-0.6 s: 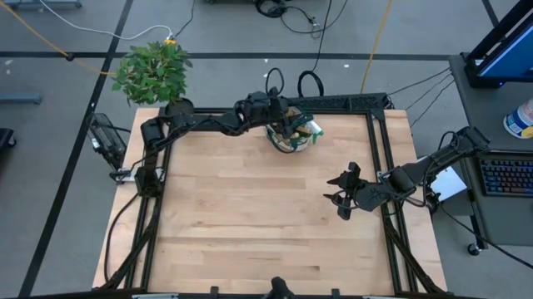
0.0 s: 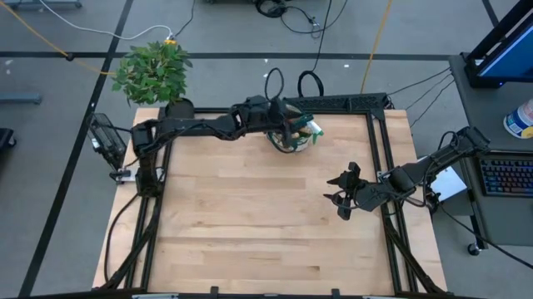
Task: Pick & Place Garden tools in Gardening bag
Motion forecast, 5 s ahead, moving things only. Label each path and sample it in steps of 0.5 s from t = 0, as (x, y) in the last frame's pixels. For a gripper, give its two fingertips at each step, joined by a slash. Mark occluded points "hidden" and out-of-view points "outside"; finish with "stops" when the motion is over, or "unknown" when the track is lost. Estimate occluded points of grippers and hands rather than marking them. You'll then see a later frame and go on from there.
robot's left gripper: (303, 115)/(307, 125) (288, 139)/(291, 148) (275, 161)/(276, 172) (255, 163)/(255, 174) (231, 167)/(230, 177) (225, 172)/(222, 182) (217, 173)/(213, 183) (214, 177)/(211, 187) (214, 177)/(211, 187) (215, 173)/(214, 182) (215, 173)/(214, 182)
robot's right gripper: (324, 194)/(327, 183) (324, 194)/(327, 183) (324, 194)/(327, 184) (324, 194)/(327, 183) (329, 191)/(330, 181) (336, 181)/(338, 170) (343, 175)/(345, 165) (343, 177)/(345, 169) (345, 182)/(345, 173) (337, 191)/(337, 183) (337, 191)/(337, 182)

